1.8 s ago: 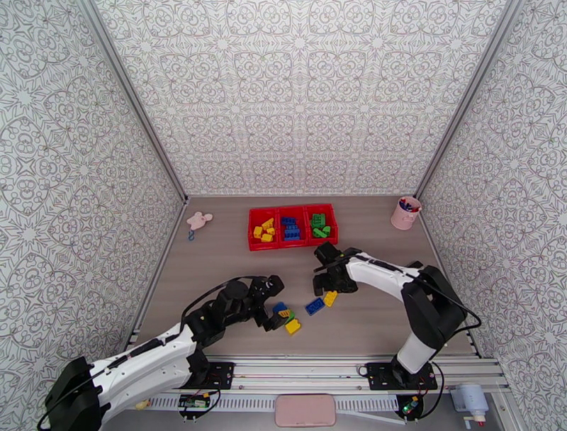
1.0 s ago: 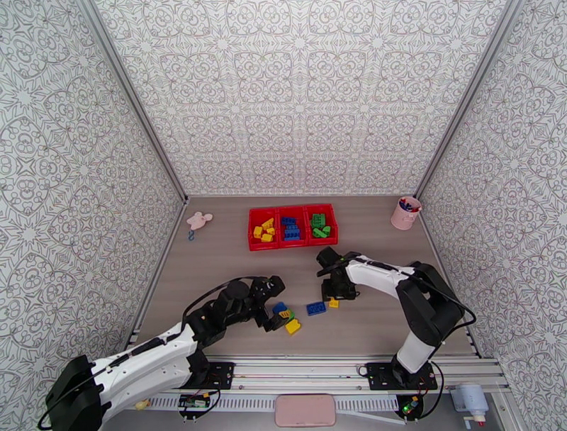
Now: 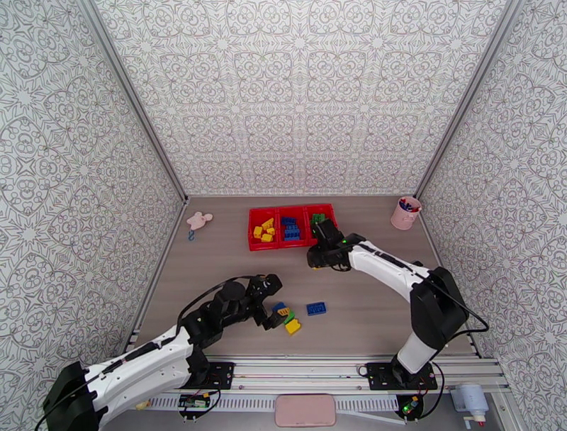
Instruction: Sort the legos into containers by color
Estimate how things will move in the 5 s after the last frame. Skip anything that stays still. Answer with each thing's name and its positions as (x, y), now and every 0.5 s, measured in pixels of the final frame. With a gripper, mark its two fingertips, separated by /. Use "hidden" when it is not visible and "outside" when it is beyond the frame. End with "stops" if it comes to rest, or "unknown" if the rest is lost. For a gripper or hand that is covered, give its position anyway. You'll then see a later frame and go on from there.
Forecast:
long yellow brick: (317, 263) hidden (263, 235) (258, 236) stops
long blue brick: (316, 309) (316, 309) (316, 309) (316, 309) (316, 309) (316, 309) (314, 306) (312, 304) (308, 289) (296, 231) (291, 215)
left gripper: (286, 312)/(266, 280) (281, 310)/(260, 279) (280, 310)/(260, 279) stops
right gripper: (311, 263)/(323, 263) (276, 232)/(286, 230) (264, 226)/(275, 225) (273, 235)/(292, 222) (304, 276)/(321, 257) (319, 310)/(319, 290) (318, 315)/(315, 296) (314, 313)/(312, 296) (310, 297)/(307, 282) (294, 238)/(300, 225) (286, 221)/(295, 211)

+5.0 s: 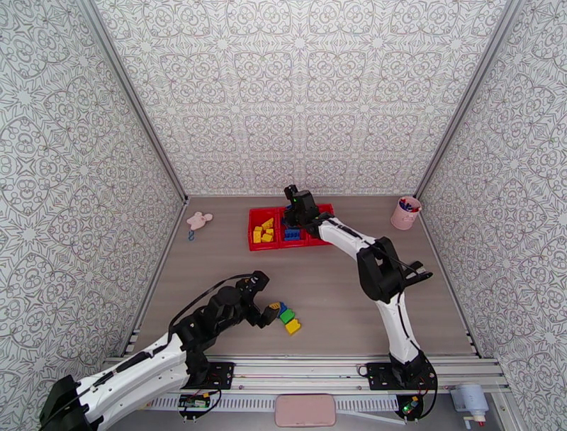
left gripper: (278, 306)/(257, 277) (281, 302)/(260, 274) (282, 299)/(261, 272) (284, 303)/(266, 280) (283, 308)/(270, 289) (283, 310)/(273, 295) (284, 310)/(275, 299) (285, 310)/(276, 301) (282, 307)/(274, 299) (280, 301)/(272, 292) (276, 272)/(268, 265)
right gripper: (286, 221)/(295, 211) (283, 222)/(296, 213) (285, 223)/(306, 212) (296, 237)/(318, 221) (303, 247)/(324, 230) (307, 254)/(328, 235) stops

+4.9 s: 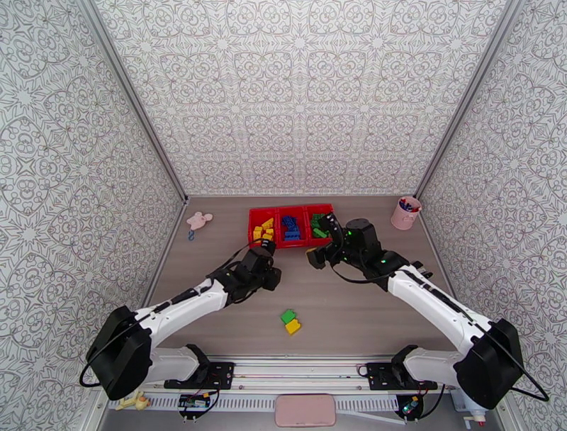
left gripper: (278, 279)/(270, 272) (265, 245)/(258, 237) (268, 225)/(261, 218) (288, 222)/(280, 215) (294, 218)/(285, 211) (297, 215)/(284, 209) (300, 213)/(283, 207) (288, 219)/(267, 211) (266, 229)/(241, 219) (245, 240)/(214, 228) (251, 243)/(220, 230)
right gripper: (308, 255)/(330, 236) (303, 255)/(325, 237) (302, 252)/(325, 236) (305, 250)/(330, 234) (309, 248)/(335, 233) (312, 249)/(338, 234) (315, 249)/(342, 235) (307, 267)/(332, 253) (292, 297)/(313, 282) (277, 326)/(294, 311) (282, 322)/(295, 310)

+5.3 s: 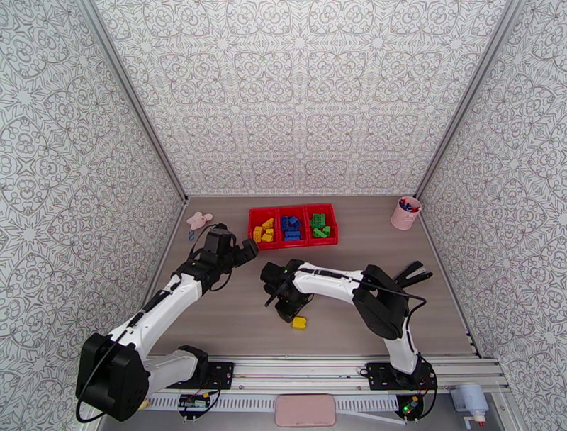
left gripper: (254, 244)/(224, 231) (264, 258)/(235, 246) (282, 283)/(255, 270) (292, 300)/(268, 286) (304, 309)/(280, 297) (315, 324)/(290, 315) (310, 327)/(290, 321) (301, 307)/(286, 304) (285, 264)/(272, 261) (269, 221)/(257, 218) (260, 233)/(239, 229)
right gripper: (285, 319)/(296, 310) (299, 292)/(309, 283) (318, 238)/(330, 232) (315, 219)/(332, 215) (320, 224)/(346, 220) (334, 232)/(363, 229) (336, 235)/(366, 231) (331, 239)/(360, 233) (319, 244)/(346, 232) (307, 248)/(331, 231) (330, 248)/(359, 238)

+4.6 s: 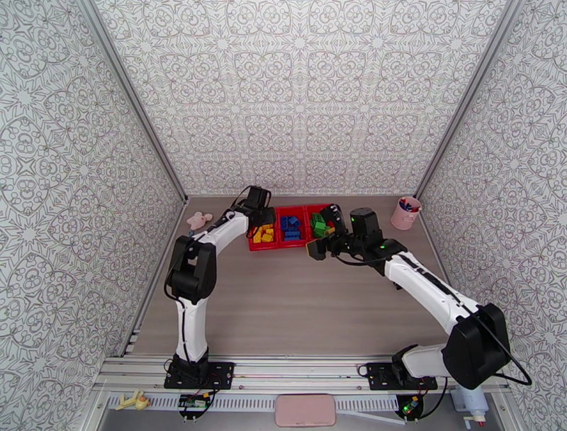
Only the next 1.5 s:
left gripper: (272, 221)/(258, 217) (257, 237)/(234, 233) (243, 250)/(212, 246) (229, 253)/(198, 251)
right gripper: (307, 247)/(331, 231) (336, 248)/(365, 239) (359, 249)/(393, 247) (363, 249)/(399, 247)

